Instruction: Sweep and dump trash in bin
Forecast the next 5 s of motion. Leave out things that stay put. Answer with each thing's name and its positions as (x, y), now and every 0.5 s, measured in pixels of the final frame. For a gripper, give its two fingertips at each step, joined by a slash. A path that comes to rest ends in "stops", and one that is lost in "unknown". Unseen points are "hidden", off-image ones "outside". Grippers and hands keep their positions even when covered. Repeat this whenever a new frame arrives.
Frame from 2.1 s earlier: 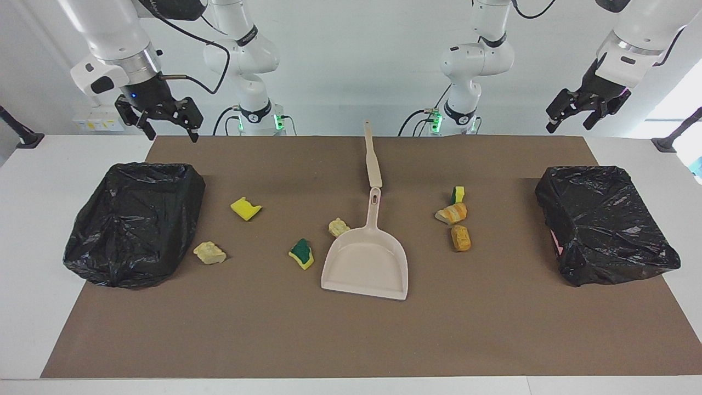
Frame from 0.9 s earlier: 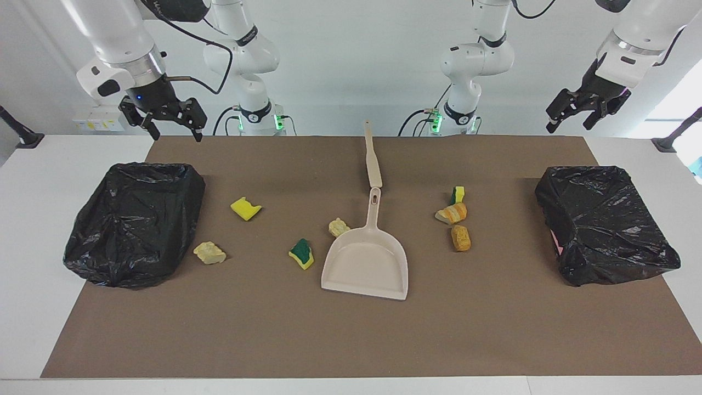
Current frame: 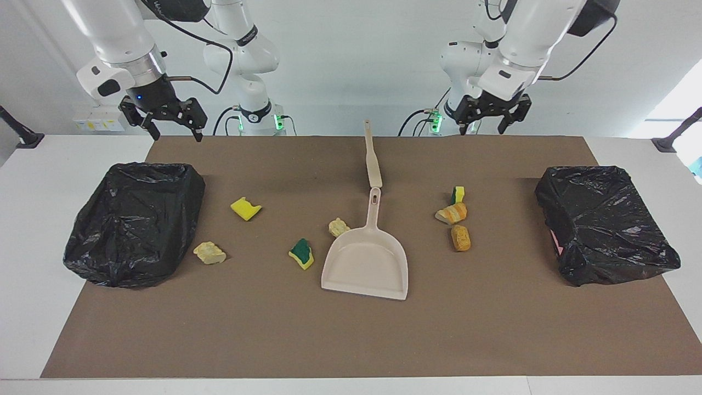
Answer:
beige hand brush: (372, 160) (372, 160) (372, 160) (372, 160) (372, 160) (372, 160) (379, 162) (396, 166) (446, 172) (489, 185) (508, 204)
left gripper: (157, 139)/(200, 142) (160, 142)/(204, 144) (188, 166)/(232, 167) (211, 188)/(259, 190) (249, 204)/(290, 205) (283, 209)/(322, 211) (321, 211)/(358, 215) (345, 207)/(381, 211) (352, 212)/(387, 215) (354, 213)/(388, 216) (367, 212)/(381, 213)
right gripper: (462, 134)/(500, 133) (396, 135)/(431, 134) (361, 133)/(391, 133) (356, 137)/(384, 137) (356, 141)/(383, 141) (360, 143)/(380, 143) (373, 143)/(383, 143) (391, 144)/(401, 144) (439, 147)/(449, 147) (477, 160)/(487, 158) (492, 183)/(502, 178)

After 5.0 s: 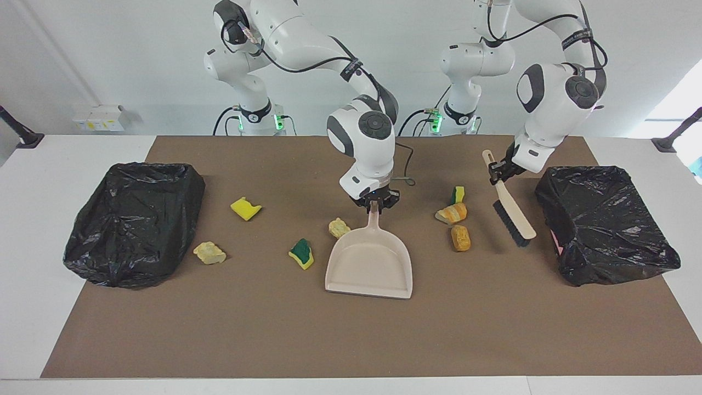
beige dustpan: (370, 257) (381, 251) (368, 243) (362, 228) (363, 213) (363, 215) stops
beige hand brush: (509, 204) (508, 204) (498, 195) (481, 183) (460, 188) (449, 197) (470, 201) (467, 208) (421, 197) (394, 192) (407, 195)
small yellow-green sponge: (457, 194) (457, 194) (457, 194) (457, 194) (451, 197) (436, 212) (437, 214) (433, 213) (405, 210) (380, 212) (384, 214)
striped croissant piece: (451, 213) (451, 213) (451, 213) (451, 213) (450, 216) (435, 230) (434, 232) (432, 231) (408, 228) (367, 224) (367, 224)
golden bread roll: (461, 237) (461, 237) (461, 237) (461, 237) (461, 237) (457, 245) (456, 245) (452, 245) (422, 248) stops
left gripper: (367, 212)/(381, 213) (364, 206)/(376, 205) (334, 201)/(345, 196) (312, 209)/(319, 202) (320, 206)/(323, 196) (324, 208)/(327, 199) (327, 210)/(330, 200) stops
right gripper: (493, 183)/(502, 179) (491, 183)/(501, 179) (483, 178)/(493, 173) (464, 166)/(472, 162) (442, 172)/(451, 167) (435, 178)/(443, 174) (457, 180)/(467, 177) (454, 189)/(464, 185) (412, 179)/(422, 177) (389, 168)/(399, 168) (403, 171)/(413, 171)

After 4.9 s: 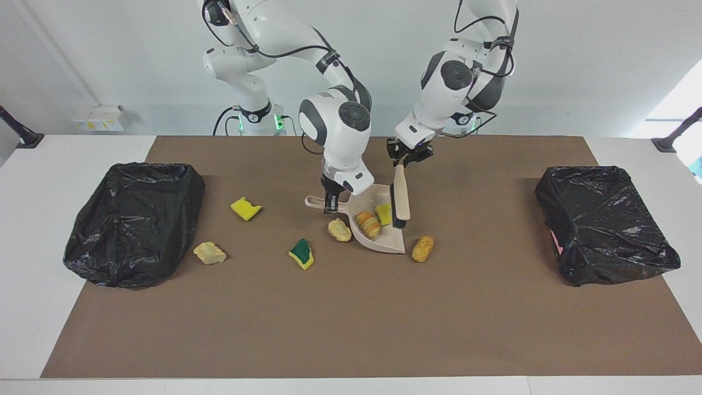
beige dustpan: (369, 216) (369, 216) (369, 216) (369, 216) (367, 216) (329, 213) (257, 219) (212, 214) (124, 193) (105, 182) (94, 179)
beige hand brush: (399, 190) (457, 232) (430, 234) (418, 217) (428, 200) (446, 182) (406, 169) (384, 169) (368, 169) stops
small yellow-green sponge: (384, 214) (384, 214) (384, 214) (381, 212) (365, 199) (326, 194) (257, 197) (212, 192) (128, 170) (120, 165) (129, 176)
striped croissant piece: (367, 224) (367, 224) (367, 224) (367, 224) (360, 222) (323, 220) (251, 225) (204, 219) (113, 195) (105, 189) (133, 209)
golden bread roll: (422, 248) (422, 248) (415, 243) (400, 230) (381, 203) (345, 198) (279, 203) (234, 197) (149, 179) (138, 176) (153, 194)
left gripper: (330, 213)/(332, 203) (330, 213)/(332, 203) (330, 213)/(332, 203) (330, 213)/(332, 203) (322, 212)/(324, 202) (271, 212)/(275, 202) (185, 211)/(191, 201) (133, 198)/(140, 189) (52, 169)/(61, 159) (35, 154)/(44, 145) (25, 144)/(35, 135)
right gripper: (395, 166)/(405, 166) (452, 208)/(464, 208) (430, 211)/(442, 212) (416, 194)/(427, 195) (419, 175)/(430, 174) (433, 156)/(443, 155) (394, 145)/(404, 144) (374, 147)/(384, 146) (359, 149)/(369, 148) (356, 153)/(367, 152) (355, 155)/(370, 154)

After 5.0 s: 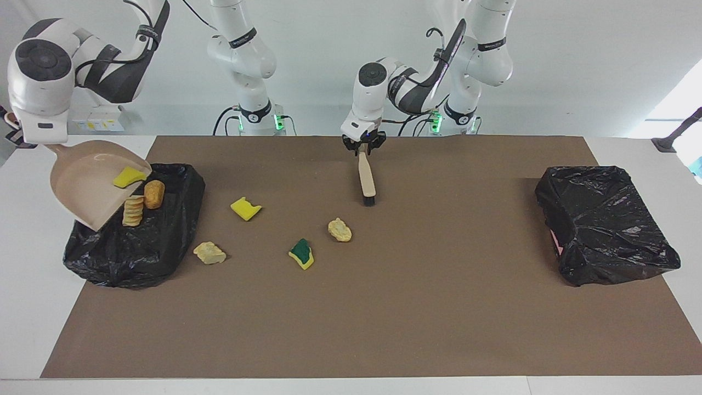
beige dustpan: (93, 179) (84, 175) (66, 167) (61, 166) (73, 173) (88, 170) (137, 184) (168, 199) (234, 219) (296, 238) (320, 254)
small yellow-green sponge: (129, 177) (121, 174) (105, 168) (103, 170) (120, 186) hidden hidden hidden (121, 196) stops
left gripper: (25, 144)/(35, 135) (24, 142)/(33, 133) (15, 130)/(23, 120) (10, 122)/(18, 112) (18, 131)/(27, 121) (32, 125)/(43, 117) (85, 140)/(98, 135) (129, 149)/(143, 143) (212, 165)/(226, 162) (281, 186)/(294, 185) (308, 202)/(321, 201)
right gripper: (355, 155)/(370, 154) (366, 163)/(394, 159) (408, 172)/(439, 166) (461, 175)/(494, 170) (496, 170)/(530, 168) (517, 150)/(553, 148) (528, 135)/(566, 133) (526, 136)/(563, 134) stops

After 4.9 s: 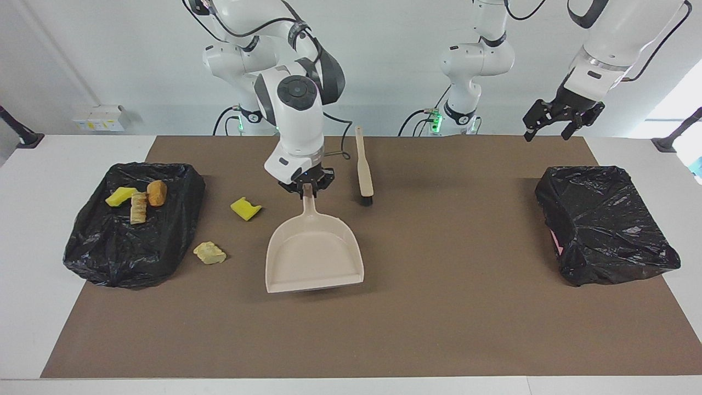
beige dustpan: (314, 249) (360, 284) stops
left gripper: (302, 198)/(315, 196) (353, 233)/(369, 233) (350, 232)/(385, 232) (345, 207)/(381, 206) (342, 172)/(376, 171) (342, 153)/(374, 153) (341, 150)/(370, 150) (348, 150)/(371, 150) (351, 152)/(368, 152) stops
right gripper: (528, 140)/(565, 139) (528, 140)/(565, 139) (528, 140)/(565, 139) (523, 153)/(562, 152) (475, 180)/(514, 181) (418, 202)/(457, 205) (381, 218)/(418, 222) (347, 240)/(381, 244) (350, 244)/(383, 249) (350, 242)/(379, 246) (355, 241)/(377, 244)

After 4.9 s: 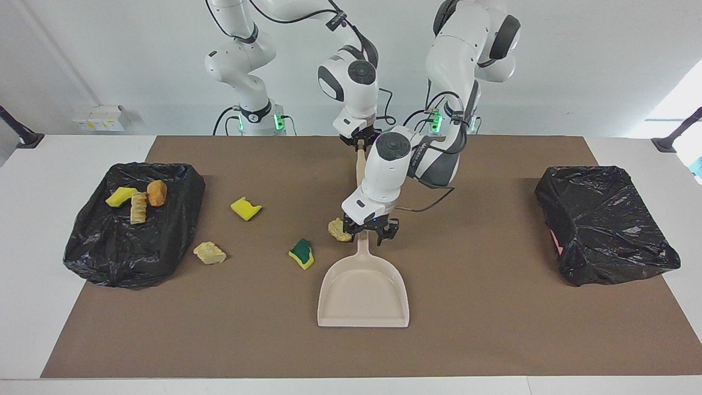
beige dustpan: (363, 285) (364, 286) (370, 286) (437, 229) (433, 218) (419, 218) (409, 217) (405, 217) stops
beige hand brush: (361, 169) (360, 167) (332, 162) (250, 183) (202, 211) (227, 224) (257, 232) (294, 233) (326, 230) (360, 214) (346, 200)
pale yellow bread chunk: (209, 253) (209, 253) (209, 253) (209, 253) (209, 253) (237, 251) (269, 250) (307, 250) (340, 245) (381, 230) (387, 226)
green-topped yellow sponge: (302, 253) (302, 253) (302, 253) (302, 253) (302, 253) (302, 253) (311, 255) (335, 258) (354, 260) (399, 238) (405, 236)
pale oval pastry piece: (340, 229) (340, 229) (340, 229) (340, 229) (340, 229) (340, 229) (340, 229) (340, 229) (341, 228) (371, 213) (385, 209)
left gripper: (356, 151)/(366, 151) (354, 148)/(364, 148) (331, 138)/(341, 138) (251, 157)/(261, 158) (202, 183)/(212, 184) (222, 196)/(232, 197) (249, 205)/(259, 204) (285, 206)/(296, 205) (314, 203)/(325, 202) (345, 191)/(355, 188) (333, 175)/(343, 172)
right gripper: (352, 240)/(378, 245) (362, 242)/(374, 242) (379, 239)/(391, 242) (489, 210)/(485, 198) (489, 208)/(485, 198) (470, 208)/(466, 198) (457, 207)/(453, 197) (453, 207)/(449, 197) stops

